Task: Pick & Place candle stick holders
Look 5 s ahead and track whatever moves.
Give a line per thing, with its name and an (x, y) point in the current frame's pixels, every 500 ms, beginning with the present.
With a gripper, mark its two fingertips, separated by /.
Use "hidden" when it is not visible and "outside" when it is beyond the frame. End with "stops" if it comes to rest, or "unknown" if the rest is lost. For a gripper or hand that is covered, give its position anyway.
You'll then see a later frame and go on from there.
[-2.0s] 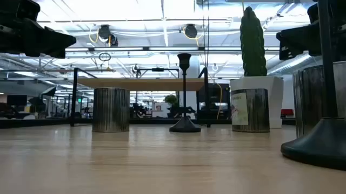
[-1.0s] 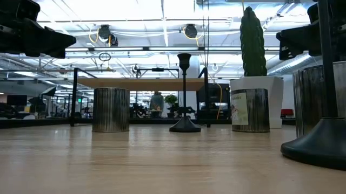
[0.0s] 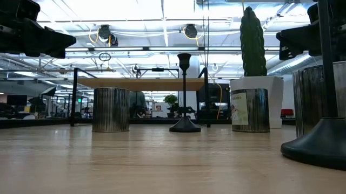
robot's left gripper: (75, 41)/(72, 40) (75, 41)/(72, 40) (75, 41)/(72, 40) (75, 41)/(72, 40) (75, 41)/(72, 40) (75, 41)/(72, 40) (75, 41)/(72, 40) (75, 41)/(72, 40) (77, 42)/(74, 42) (76, 37)/(74, 36) (83, 37)/(82, 35)
robot's right gripper: (282, 38)/(279, 39) (282, 38)/(279, 39) (282, 38)/(279, 39) (282, 38)/(279, 39) (282, 38)/(279, 39) (282, 38)/(279, 39) (282, 38)/(279, 39) (282, 38)/(279, 39) (281, 26)/(278, 28) (278, 12)/(275, 14) (255, 16)/(246, 24)

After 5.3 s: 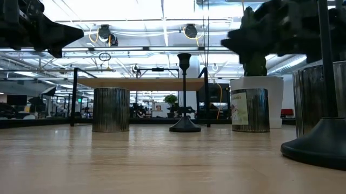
black candlestick holder: (185, 93) (185, 93) (185, 93) (181, 55) (178, 26) (181, 36) (183, 45) (184, 53) (185, 61) stops
robot's left gripper: (83, 34)/(82, 32) (85, 39)/(80, 33) (86, 38)/(81, 32) (86, 42)/(81, 36) (88, 42)/(83, 36) (88, 39)/(83, 32) (88, 39)/(83, 33) (88, 40)/(83, 33) (83, 45)/(74, 39) (37, 68)/(5, 60) outside
robot's right gripper: (226, 36)/(220, 43) (209, 58)/(206, 66) (183, 84)/(184, 90) (181, 76)/(181, 76) (178, 17)/(178, 17) (179, 32)/(180, 32) (180, 52)/(181, 52) (185, 57)/(186, 57) (181, 58)/(186, 59) (180, 49)/(186, 48) (190, 40)/(196, 39)

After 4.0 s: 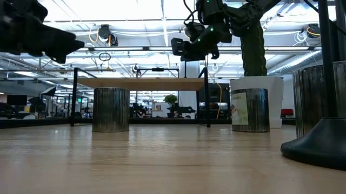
black candlestick holder: hidden hidden hidden hidden hidden (8, 43) (113, 18) (123, 34) (117, 57) (116, 61) (115, 61)
robot's left gripper: (83, 45)/(74, 39) (37, 68)/(5, 60) outside outside outside outside outside (128, 32)/(128, 31) (121, 62)/(122, 61) (119, 68)/(121, 67) (116, 71)/(120, 70)
robot's right gripper: (181, 58)/(186, 59) (180, 49)/(186, 48) (190, 40)/(196, 39) (200, 30)/(205, 32) (201, 32)/(207, 34) (201, 32)/(207, 34) (200, 37)/(205, 39) (196, 38)/(199, 42) (198, 38)/(200, 42) (209, 24)/(203, 32) (269, 3)/(238, 21)

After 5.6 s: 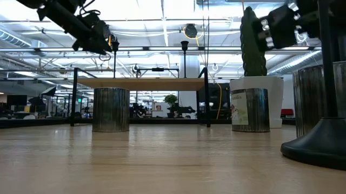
black candlestick holder: (327, 86) (327, 86) (298, 77) (225, 54) (153, 31) (152, 45) (152, 58) (150, 60) (147, 59) stops
robot's left gripper: (107, 53)/(112, 50) (106, 46)/(107, 39) (109, 41)/(107, 32) (112, 40)/(110, 31) (116, 45)/(115, 37) (119, 32)/(116, 22) (120, 29)/(117, 19) (120, 29)/(117, 19) (118, 32)/(115, 22) (96, 59)/(92, 51) (97, 83)/(100, 78)
robot's right gripper: (330, 11)/(279, 32) outside/(295, 24) (338, 21)/(281, 39) (197, 4)/(196, 5) (153, 20)/(153, 20) (147, 41)/(148, 42) (152, 52)/(153, 52) (153, 54)/(155, 55) (148, 56)/(153, 56) (151, 62)/(156, 62) (151, 59)/(154, 59)

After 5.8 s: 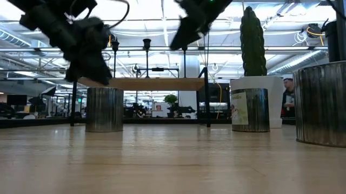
ribbed metal cup: (104, 109) (104, 109) (100, 107) (104, 86) (114, 46) (102, 58) (104, 61) (107, 64) (109, 66) stops
robot's left gripper: (109, 85)/(111, 80) (92, 92)/(95, 89) (93, 102)/(96, 101) (101, 85)/(101, 85) (108, 35)/(108, 35) (96, 50)/(96, 50) (98, 61)/(99, 61) (103, 60)/(105, 60) (102, 58)/(106, 58) (102, 30)/(105, 26) (109, 17)/(111, 13)
robot's right gripper: (174, 50)/(176, 50) (201, 42)/(200, 46) (216, 30)/(214, 36) (216, 30)/(214, 36) (216, 29)/(213, 35) (216, 30)/(213, 36) (216, 31)/(214, 36) (216, 32)/(214, 38) (217, 30)/(213, 39) (232, 49)/(227, 53) (265, 90)/(257, 89)

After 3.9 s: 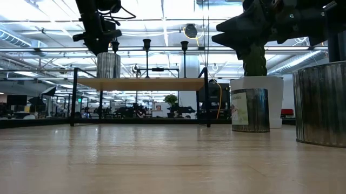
ribbed metal cup with label: (250, 110) (250, 110) (251, 111) (257, 111) (224, 85) (181, 53) (152, 49) (154, 63) (157, 66) (158, 66) (151, 66)
robot's left gripper: (102, 59)/(106, 60) (101, 36)/(105, 33) (108, 16)/(110, 11) (110, 20)/(113, 16) stops
robot's right gripper: (217, 30)/(213, 39) (228, 43)/(223, 48) (265, 88)/(257, 87) (270, 98)/(263, 96) (243, 71)/(243, 71) outside (150, 37)/(150, 37) (151, 51)/(151, 51) (154, 56)/(154, 56) (154, 56)/(154, 56) (145, 53)/(146, 53)

